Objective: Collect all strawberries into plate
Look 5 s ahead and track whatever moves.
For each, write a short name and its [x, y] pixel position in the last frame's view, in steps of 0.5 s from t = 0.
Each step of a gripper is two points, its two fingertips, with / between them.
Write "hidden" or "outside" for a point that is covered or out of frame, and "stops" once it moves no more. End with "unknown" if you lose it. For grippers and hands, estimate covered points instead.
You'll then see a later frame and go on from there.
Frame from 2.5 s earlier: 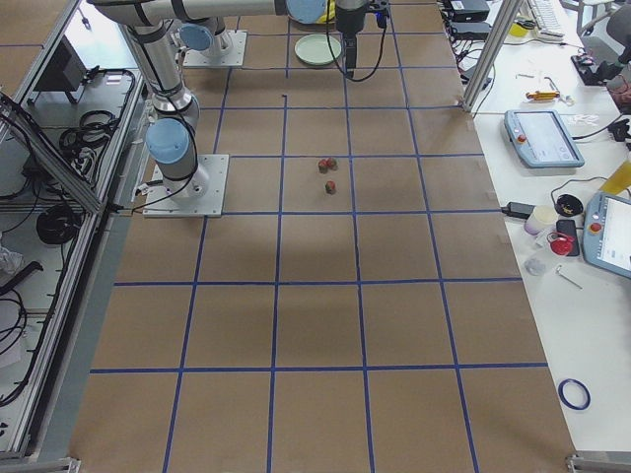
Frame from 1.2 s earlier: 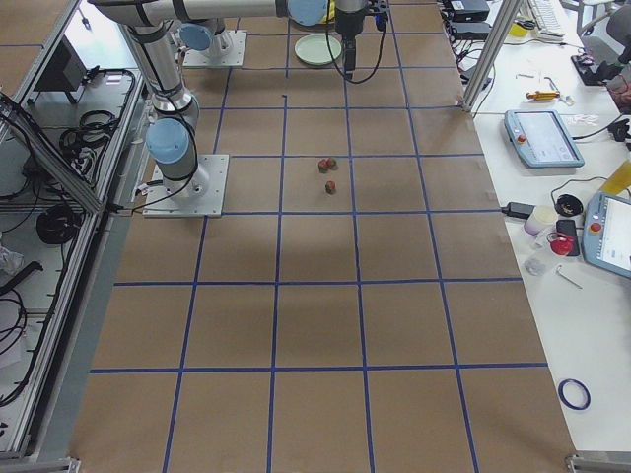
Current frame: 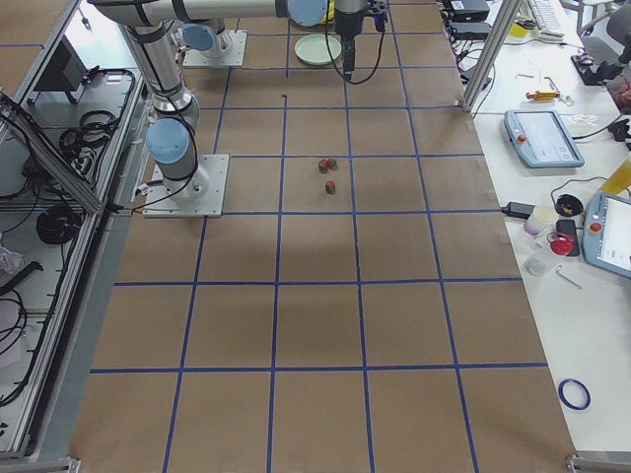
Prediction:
red strawberry: [330, 187] [330, 187] [330, 187] [330, 187] [330, 187] [330, 187] [330, 187] [330, 187] [330, 187] [333, 185] [334, 150]
robot's left gripper: outside outside outside outside/[343, 0] outside outside stops
robot's right gripper: [346, 61]/[348, 80] [346, 61]/[348, 80] [346, 60]/[348, 80] [346, 60]/[348, 80] [350, 71]/[352, 90] [350, 115]/[353, 135] [332, 158]/[335, 179] [329, 171]/[331, 191] [329, 177]/[331, 195] [333, 183]/[334, 191] [348, 150]/[349, 157]

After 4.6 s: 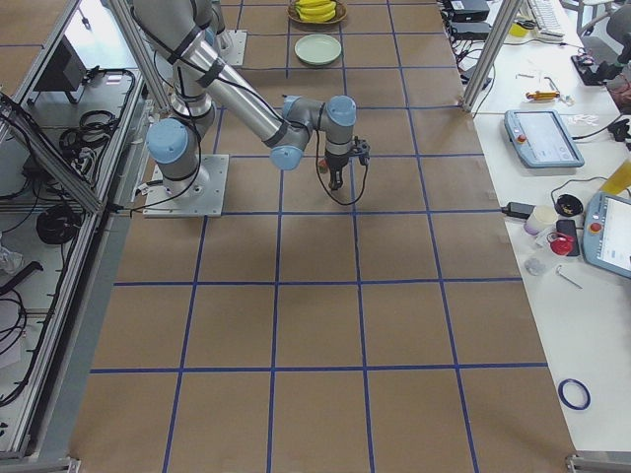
red strawberry: [333, 184] [334, 145] [334, 107] [333, 99] [331, 101] [329, 102] hidden hidden hidden hidden hidden
robot's right gripper: [334, 183]/[335, 190] [348, 143]/[349, 150] [338, 102]/[337, 108] [330, 96]/[329, 102] [329, 98]/[328, 103] [332, 91]/[329, 105] [349, 105]/[346, 122] [345, 135]/[345, 153] [332, 149]/[334, 166] [331, 154]/[333, 169] [336, 157]/[336, 163]

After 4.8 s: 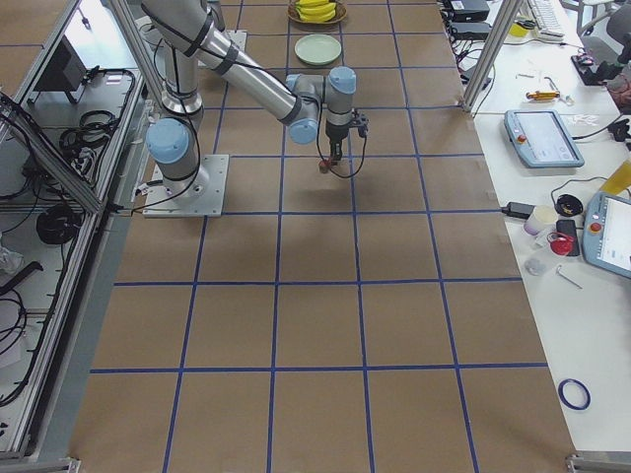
red strawberry: [332, 163] [345, 139] [339, 118] [332, 97] [327, 85] [327, 86] hidden hidden hidden hidden hidden
red strawberry: [322, 166] [324, 164] [324, 164] [324, 164] [324, 164] [324, 164] [324, 164] [324, 164] [324, 164] [325, 159] [330, 132]
robot's right gripper: [333, 159]/[334, 165] [347, 138]/[346, 145] [336, 97]/[335, 103] [330, 84]/[329, 90] [329, 84]/[328, 90] [332, 76]/[329, 90] [335, 92]/[331, 108] [325, 136]/[327, 154] [322, 154]/[325, 171] [325, 158]/[327, 173] [332, 152]/[332, 159]

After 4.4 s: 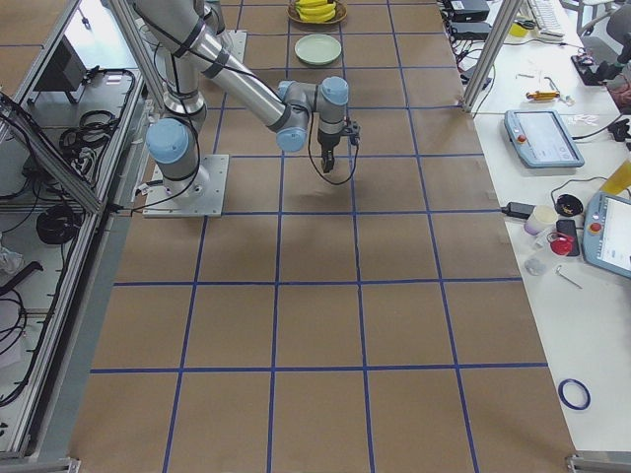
red strawberry: [324, 164] [329, 136] [334, 109] [337, 88] hidden hidden hidden [317, 69] hidden hidden hidden
robot's left gripper: outside/[330, 5] outside/[330, 5] outside/[330, 4] outside/[330, 4] outside/[330, 5] outside/[330, 5] outside/[330, 5] outside/[330, 4] outside/[331, 10] [331, 18]/[332, 32] [334, 59]/[338, 73]
robot's right gripper: [324, 158]/[326, 173] [330, 157]/[331, 163] [336, 118]/[336, 125] [339, 77]/[338, 84] [330, 68]/[328, 75] [323, 71]/[321, 78] [323, 61]/[318, 79] [327, 73]/[324, 91] [339, 99]/[340, 118] [334, 76]/[336, 96] [337, 63]/[339, 83]

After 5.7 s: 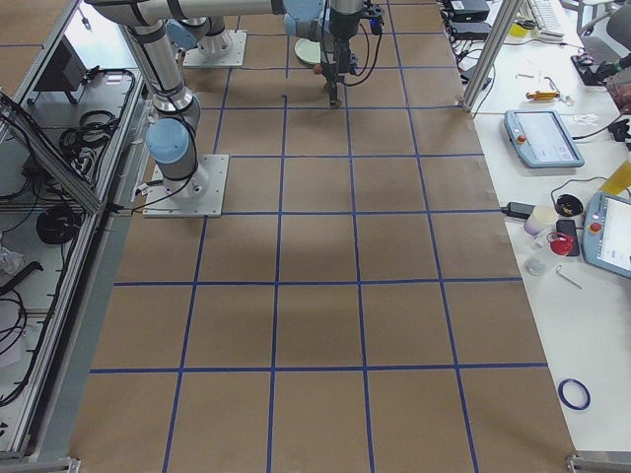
red strawberry: [337, 102] [338, 102] hidden hidden hidden hidden [315, 47] stops
robot's left gripper: [329, 91]/[332, 106] [336, 96]/[339, 110] [337, 102]/[338, 108] [341, 81]/[342, 87] [333, 52]/[332, 58] [320, 46]/[318, 52] [324, 42]/[322, 56] [326, 65]/[326, 78] [327, 83]/[327, 95] [332, 85]/[332, 91] [332, 57]/[331, 62]

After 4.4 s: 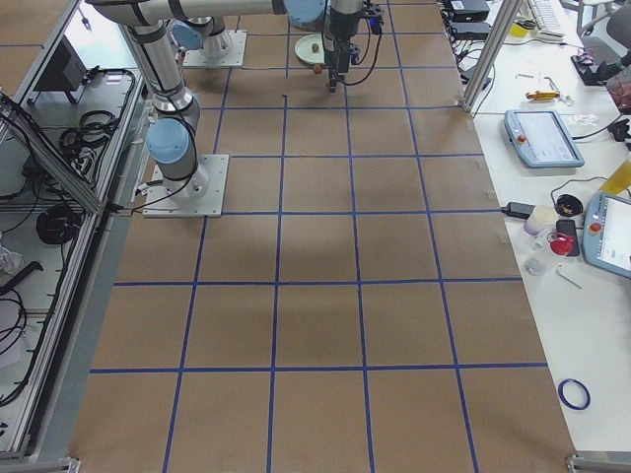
red strawberry: [317, 69] [317, 69] [317, 69] [317, 69] [317, 69] [317, 69] [317, 69] [317, 69] [318, 67] [318, 61] [318, 56]
robot's left gripper: [332, 87]/[332, 93] [333, 62]/[332, 67] [320, 47]/[319, 52] [324, 41]/[321, 53] [321, 49]/[326, 64] [313, 55]/[327, 67] [312, 62]/[330, 70] [309, 66]/[327, 73] [313, 71]/[319, 74] [320, 62]/[327, 65] [315, 55]/[322, 59]

